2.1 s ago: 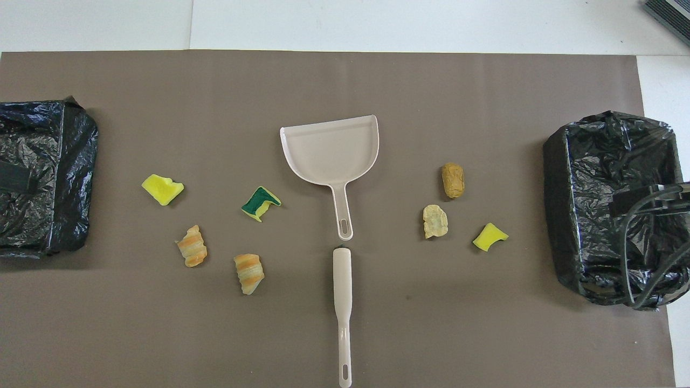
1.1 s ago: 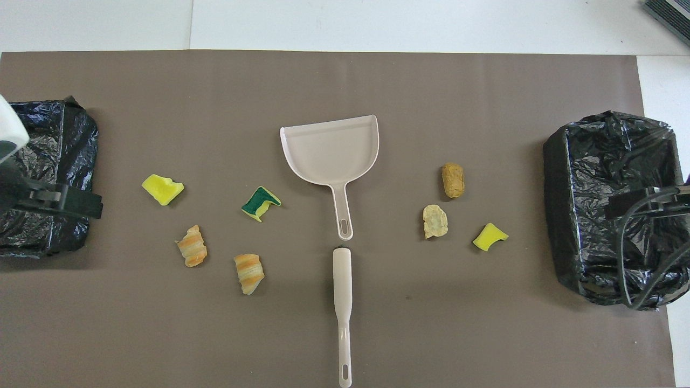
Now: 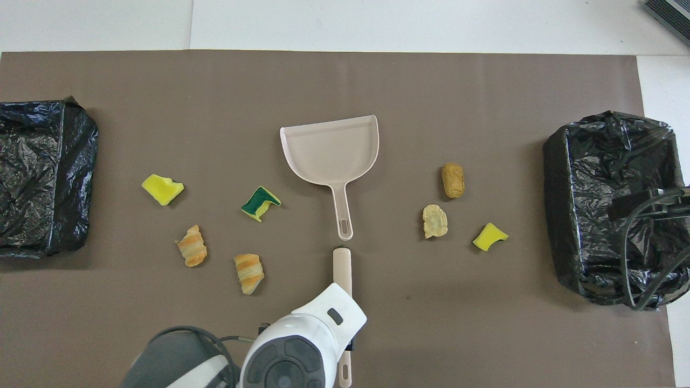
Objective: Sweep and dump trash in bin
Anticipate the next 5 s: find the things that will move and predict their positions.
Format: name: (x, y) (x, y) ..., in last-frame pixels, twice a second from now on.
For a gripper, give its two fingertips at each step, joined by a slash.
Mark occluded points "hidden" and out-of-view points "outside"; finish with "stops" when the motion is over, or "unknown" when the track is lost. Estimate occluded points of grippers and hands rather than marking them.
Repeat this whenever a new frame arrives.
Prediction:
beige hand brush: (343, 310) (343, 310) (343, 311) (332, 308) (289, 276) (268, 203) (270, 189) (256, 243) (223, 243) (181, 192) (115, 169)
green and yellow sponge piece: (260, 203) (260, 203) (260, 203) (260, 203) (260, 203) hidden hidden hidden hidden (223, 253) (223, 253)
robot's left gripper: (337, 331)/(288, 329) (365, 346)/(323, 347) (357, 349)/(335, 349) (343, 350)/(331, 351) (303, 311)/(291, 314) (286, 231)/(276, 236) (295, 207)/(286, 213) (278, 270)/(267, 275) (253, 298)/(241, 302) (188, 232)/(176, 233) (99, 209)/(87, 206)
robot's right gripper: (674, 209)/(614, 212) (672, 218)/(612, 221) (671, 219)/(612, 221) (671, 219)/(612, 221) (650, 209)/(592, 213) (512, 189)/(466, 199) (448, 195)/(405, 203) (449, 195)/(406, 203) (422, 209)/(380, 217) (378, 209)/(337, 214) (354, 218)/(315, 225)

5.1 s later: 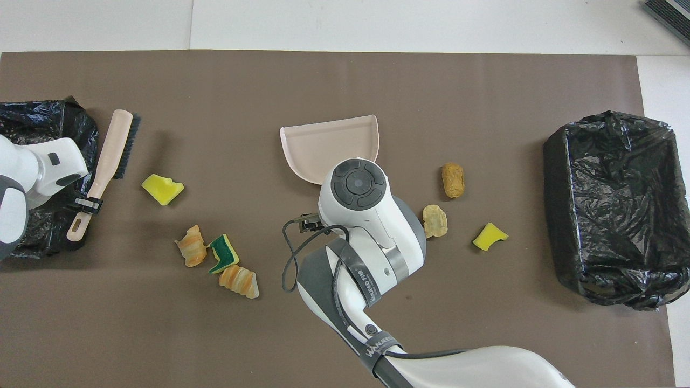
beige dustpan: (332, 157) (330, 157) (342, 146) (351, 166) (350, 218) (351, 245) (351, 248) (351, 246) (353, 246) (354, 249) (356, 257)
beige hand brush: (108, 167) (125, 210) (175, 242) (199, 249) (171, 268) (186, 285) (232, 291) (283, 294) (317, 299) (290, 313) (257, 324)
yellow sponge piece: (163, 190) (167, 191) (211, 198) (232, 200) stops
green and yellow sponge piece: (223, 253) (223, 253) (225, 253) (248, 251) (248, 251) (248, 251) (267, 255) (323, 254) (369, 248) stops
striped croissant piece: (192, 247) (192, 247) (198, 248) (227, 251) (227, 251) (227, 250) (248, 251) (304, 255) (351, 258) (353, 261) (359, 268)
striped croissant piece: (239, 281) (239, 281) (240, 281) (250, 286) (250, 286) (250, 286) (262, 290) hidden hidden hidden (298, 303)
robot's left gripper: (93, 210)/(81, 207) (109, 248)/(99, 244) (163, 280)/(152, 277) (200, 285)/(188, 285) (173, 306)/(159, 308) (194, 324)/(181, 329) (249, 326)/(237, 329) (294, 330)/(283, 333) (337, 338)/(324, 338) (298, 354)/(285, 355) (277, 361)/(266, 369)
robot's right gripper: (353, 218)/(315, 226) (347, 217)/(333, 219) (364, 204)/(350, 207) (400, 219)/(388, 227) (425, 241)/(421, 255) (427, 237)/(428, 252) (424, 236)/(425, 251) (425, 235)/(426, 250) (426, 235)/(427, 249) (426, 235)/(427, 249) (430, 231)/(433, 245)

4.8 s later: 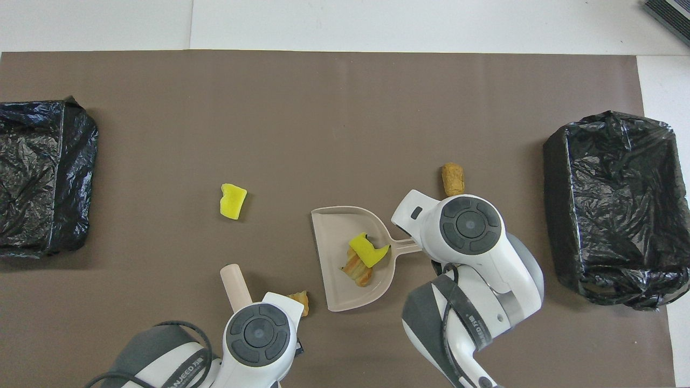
beige dustpan: (356, 257) (357, 257) (357, 257) (357, 255) (356, 246) (346, 241) (343, 241) (343, 241) (346, 240) (350, 238) (351, 237)
beige hand brush: (250, 327) (273, 317) (312, 290) (300, 274) (233, 219) (208, 190) (243, 221) (301, 249) (321, 249) (324, 238) (300, 242)
yellow sponge piece: (232, 200) (232, 200) (232, 200) (232, 200) (232, 200) (238, 205) (268, 226) hidden hidden hidden (309, 231)
green and yellow sponge piece: (369, 250) (370, 250) (377, 244) (379, 242) (378, 239) (370, 237) (367, 239) (364, 234) (362, 224) stops
striped croissant piece: (358, 267) (360, 268) (367, 263) (368, 260) (362, 255) (351, 251) (349, 253) (353, 251) (361, 247) stops
striped croissant piece: (294, 304) (305, 302) hidden (342, 281) (336, 274) (321, 264) (318, 266) (327, 268) (339, 266) stops
robot's left gripper: (273, 363)/(261, 369) (293, 347)/(283, 355) (345, 315)/(335, 322) (327, 317)/(316, 322) (235, 252)/(223, 253) (189, 227)/(178, 224) (227, 257)/(216, 253) (304, 295)/(292, 293) (326, 291)/(313, 291) (336, 273)/(323, 274) (311, 285)/(298, 286)
robot's right gripper: (428, 232)/(431, 246) (430, 231)/(433, 246) (430, 231)/(433, 246) (430, 231)/(433, 245) (431, 237)/(432, 251) (418, 245)/(417, 260) (417, 246)/(416, 260) (417, 246)/(416, 260) (418, 245)/(416, 260) stops

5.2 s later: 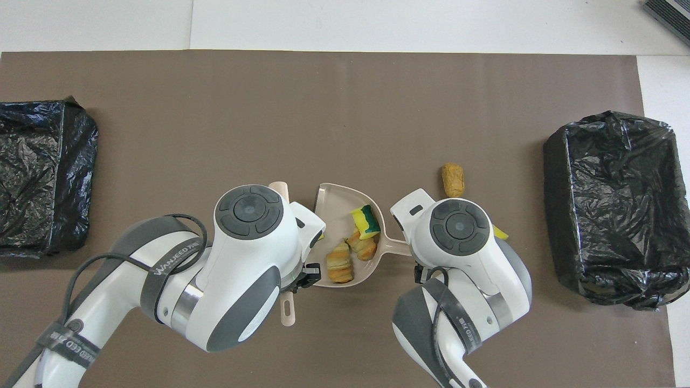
beige dustpan: (351, 237) (351, 237) (351, 237) (356, 227) (367, 206) (439, 172) (569, 173) (656, 184) (671, 185) (663, 187) (678, 188)
beige hand brush: (284, 248) (292, 268) (310, 271) (302, 284) (303, 318) (321, 351) (329, 360) stops
yellow sponge piece: (309, 231) (321, 228) (336, 223) (342, 211) (353, 190) (425, 155) (550, 155) (632, 169) (634, 173) (602, 177) (590, 175)
green and yellow sponge piece: (365, 221) (365, 221) (365, 221) (371, 212) (384, 192) (457, 158) (586, 158) (668, 164) (668, 162) (643, 170) (643, 177)
striped croissant piece: (362, 244) (362, 244) (362, 244) (367, 234) (378, 215) (449, 183) (573, 185) (660, 191) (662, 190) (623, 196) (596, 199)
striped croissant piece: (339, 264) (339, 263) (340, 263) (344, 254) (353, 233) (422, 201) (547, 206) (634, 217) (641, 217) (607, 220) (585, 221)
robot's left gripper: (291, 287)/(278, 289) (297, 309)/(285, 310) (325, 303)/(313, 304) (294, 320)/(281, 321) (306, 367)/(293, 368) outside outside outside (330, 329)/(284, 331) (217, 239)/(165, 236) (117, 196)/(55, 188)
robot's right gripper: (421, 242)/(420, 256) (421, 242)/(420, 256) (421, 242)/(420, 256) (422, 241)/(420, 255) (440, 218)/(437, 233) (524, 185)/(522, 200) (658, 189)/(657, 206) outside outside outside outside

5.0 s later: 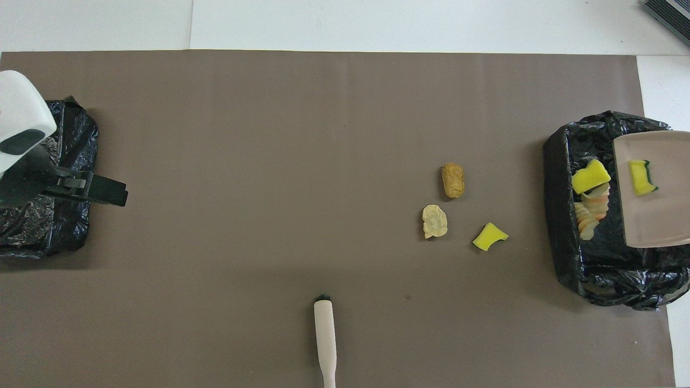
beige dustpan: (677, 189) (679, 190) (684, 192) (683, 184) (676, 181) (667, 181) (569, 143) (445, 129) (369, 136) (329, 156) (326, 157)
green and yellow sponge piece: (643, 177) (644, 179) (645, 182) (622, 177) hidden hidden (633, 184) hidden (633, 184) stops
robot's left gripper: (119, 197)/(57, 189) (94, 192)/(30, 184) (89, 193)/(25, 185) (86, 192)/(20, 186) stops
robot's right gripper: outside outside outside outside outside outside (672, 183)/(657, 201) (494, 192)/(477, 201) (388, 201)/(373, 205) (340, 217)/(325, 218) (336, 217)/(322, 218)

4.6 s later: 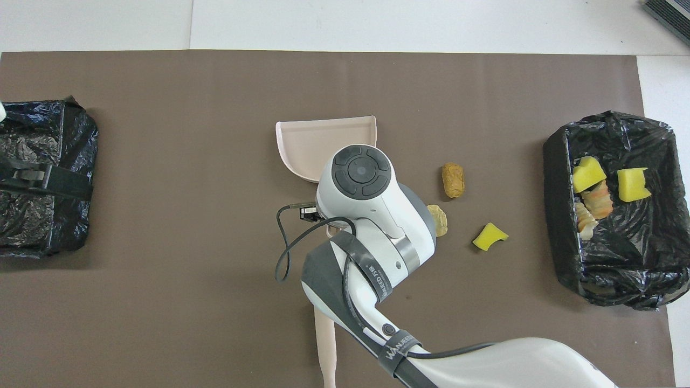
beige dustpan: (329, 156) (326, 157) (327, 158) (327, 158) (327, 158) (327, 158) (327, 158) (325, 158) (322, 156) (320, 168) (327, 190)
beige hand brush: (328, 359) (328, 359) (328, 359) (328, 359) (328, 359) (328, 359) (328, 359) (328, 359) (326, 360) (348, 349) (386, 332)
robot's left gripper: (85, 192)/(19, 186) (85, 192)/(19, 186) (89, 194)/(23, 187) (96, 192)/(31, 184) (230, 187)/(175, 184) (310, 199)/(265, 200) (341, 200)/(301, 205) (347, 195)/(314, 200) (335, 195)/(321, 197) (295, 199)/(282, 193) (289, 212)/(283, 199)
robot's right gripper: (338, 216)/(324, 217) (336, 216)/(321, 217) (346, 212)/(314, 214) (364, 233)/(319, 237) (378, 332)/(331, 342) outside outside outside outside outside (396, 386)/(383, 386)

